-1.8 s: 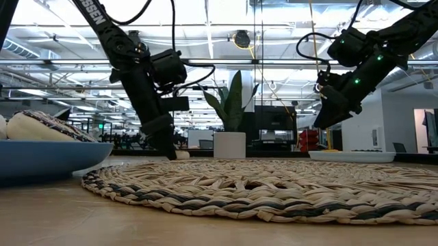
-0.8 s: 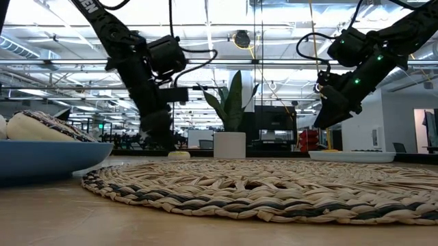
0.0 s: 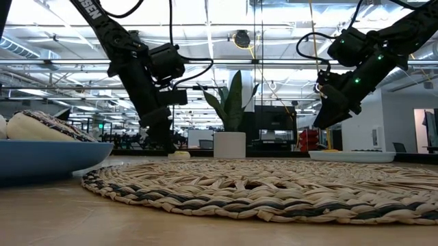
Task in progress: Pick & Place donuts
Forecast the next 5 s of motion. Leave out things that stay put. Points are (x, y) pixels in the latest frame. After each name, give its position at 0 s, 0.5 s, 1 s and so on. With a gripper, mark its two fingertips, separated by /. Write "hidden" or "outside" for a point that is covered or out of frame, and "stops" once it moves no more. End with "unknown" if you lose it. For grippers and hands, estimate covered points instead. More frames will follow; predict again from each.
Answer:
small yellow-iced donut: (179, 156) (179, 156) (182, 156) (185, 156) (195, 144) (219, 116) (237, 94) stops
robot's left gripper: (173, 152)/(174, 155) (174, 152)/(176, 156) (178, 156)/(180, 159) (179, 156)/(181, 159) (184, 154)/(185, 155) (213, 127)/(214, 128) (235, 96)/(236, 97) stops
robot's right gripper: (316, 135)/(322, 136) (315, 134)/(322, 135) (315, 134)/(322, 135) (315, 134)/(322, 135) (309, 129)/(315, 132) (287, 97)/(285, 102) (264, 108)/(263, 108) (244, 99)/(244, 100) (246, 107)/(246, 107) stops

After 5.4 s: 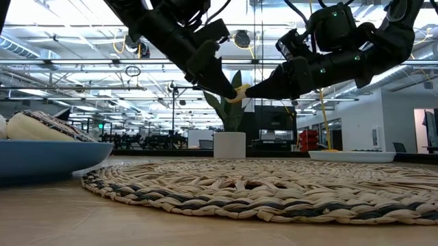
small yellow-iced donut: (238, 94) (239, 95) (244, 111) (279, 121) (315, 131) (335, 140) (333, 145) (335, 143) (336, 142) (336, 143) (336, 147)
robot's left gripper: (235, 97)/(237, 96) (230, 95)/(238, 97) (227, 92)/(235, 92) (210, 74)/(214, 70) (208, 77)/(212, 73) stops
robot's right gripper: (245, 104)/(245, 104) (246, 107)/(246, 107) (251, 120)/(251, 120) (297, 128)/(297, 127) (337, 136)/(338, 135) (342, 149)/(342, 149) (345, 152)/(347, 152) (344, 151)/(347, 151) (342, 149)/(344, 148) (347, 151)/(348, 150) (345, 155)/(347, 154)

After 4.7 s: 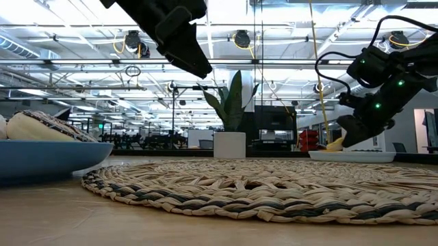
small yellow-iced donut: (336, 145) (335, 148) (334, 153) stops
robot's left gripper: (208, 77)/(212, 73) (208, 77)/(212, 73) (205, 80)/(208, 76) (191, 40)/(182, 20) (131, 64)/(115, 42) (117, 74)/(98, 55) (116, 84)/(103, 72) stops
robot's right gripper: (346, 154)/(347, 154) (344, 155)/(348, 154) (332, 147)/(342, 150) (324, 74)/(319, 87) (351, 41)/(338, 53) (340, 78)/(333, 86) (332, 98)/(332, 102) (331, 100)/(332, 107) stops

